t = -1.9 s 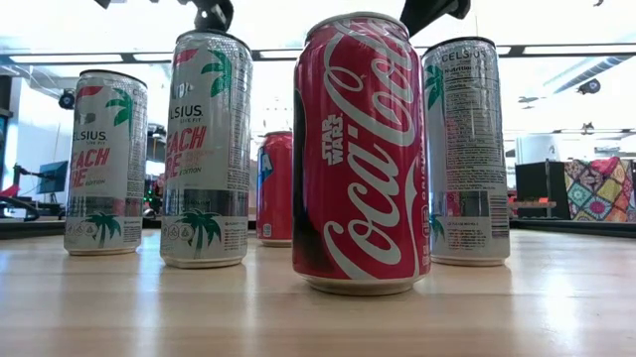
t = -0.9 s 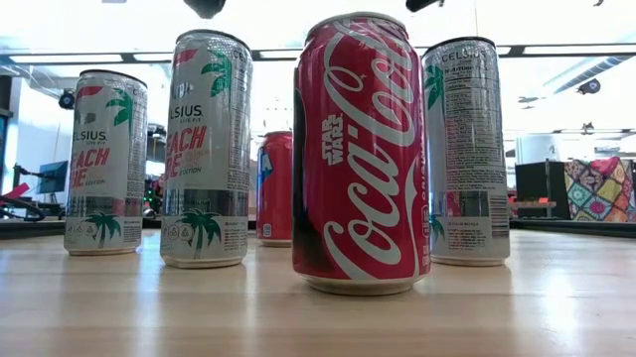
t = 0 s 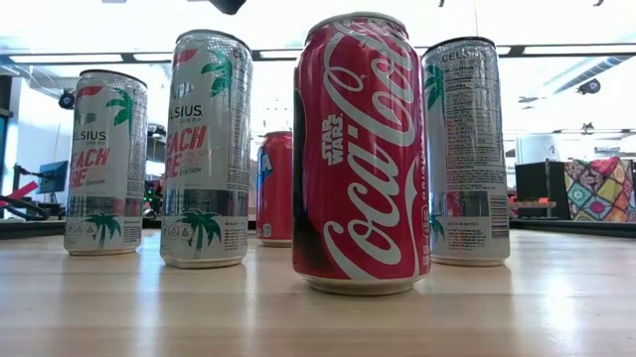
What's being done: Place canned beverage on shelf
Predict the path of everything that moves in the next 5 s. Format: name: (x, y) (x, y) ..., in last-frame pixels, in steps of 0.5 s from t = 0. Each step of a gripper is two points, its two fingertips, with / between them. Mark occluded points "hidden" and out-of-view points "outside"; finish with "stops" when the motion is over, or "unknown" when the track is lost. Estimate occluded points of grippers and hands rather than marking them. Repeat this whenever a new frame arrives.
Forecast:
white Celsius can: (464, 152) (464, 152) (464, 152) (464, 152) (464, 152) (467, 150) (468, 150) (467, 151) (465, 152) (447, 132) (403, 79)
robot's right gripper: outside outside outside outside outside (453, 48)/(455, 70) (451, 46)/(453, 69) (462, 74)/(459, 96) (438, 97)/(441, 104) (428, 51)/(432, 66) outside

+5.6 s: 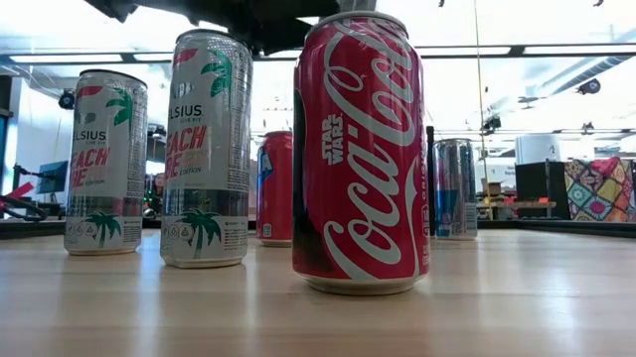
white Celsius can: (351, 15) (326, 18) (323, 32) (251, 20) (179, 8) (213, 9) (247, 11) (281, 12) (281, 12) (285, 14) (313, 14)
robot's left gripper: (325, 33)/(332, 11) (331, 31)/(338, 9) (333, 43)/(337, 30) outside outside (305, 31)/(302, 12) (275, 30)/(290, 26) (278, 26)/(298, 22) (279, 25)/(299, 19) (277, 24)/(302, 17) (290, 15)/(308, 3)

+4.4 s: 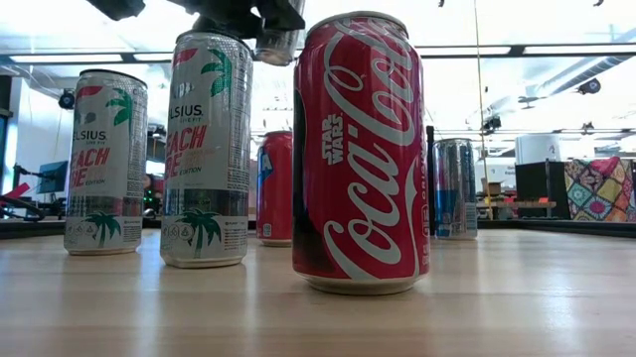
white Celsius can: (281, 13) (300, 17) (364, 2) (330, 2) (314, 2) (304, 12) (300, 30) (298, 37) (297, 36) (298, 29) (299, 24)
robot's left gripper: (277, 26)/(299, 20) (286, 20)/(308, 10) outside outside outside outside (307, 34)/(316, 26) (303, 35)/(314, 28) (302, 36)/(314, 29) (304, 25)/(316, 14) (306, 19)/(317, 6)

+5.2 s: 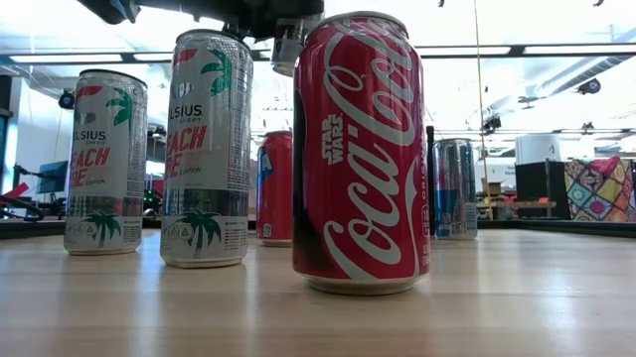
white Celsius can: (299, 24) (300, 37) (301, 50) (279, 74) (251, 104) (240, 127) hidden hidden hidden hidden hidden
robot's left gripper: (305, 19)/(318, 5) (292, 12)/outside outside outside outside outside outside stops
robot's right gripper: outside outside (298, 6)/(305, 17) (268, 43)/(275, 51) (243, 71)/(251, 77) (228, 93)/(238, 99) (224, 98)/(235, 104) (221, 107)/(232, 112) (221, 110)/(232, 114) (222, 119)/(232, 123) (222, 121)/(233, 125)

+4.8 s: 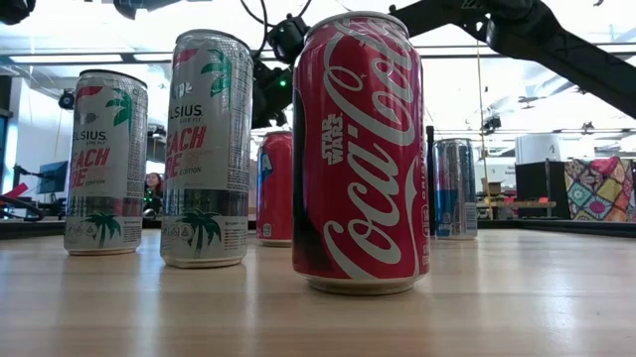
robot's left gripper: outside outside outside outside (208, 2)/outside (232, 26)/(240, 18) (228, 78)/(235, 81) (221, 105)/(221, 105) (225, 123)/(225, 123) (224, 131)/(224, 131) (222, 131)/(222, 131)
robot's right gripper: (221, 119)/(233, 123) (222, 123)/(234, 127) (221, 122)/(234, 127) (221, 111)/(237, 117) (249, 51)/(261, 63) (287, 9)/(296, 26) (317, 2)/(323, 22) (334, 3)/(338, 20) (334, 14)/(334, 15) stops

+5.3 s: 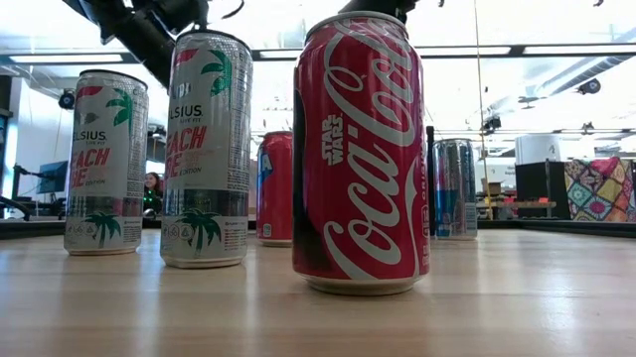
robot's left gripper: (228, 128)/(228, 128) (230, 128)/(230, 128) (227, 129)/(227, 129) (229, 126)/(229, 126) (220, 133)/(220, 133) (224, 135)/(224, 135) (231, 147)/(231, 147) (235, 146)/(235, 146) (240, 133)/(240, 133) (241, 131)/(241, 131) (238, 120)/(238, 120)

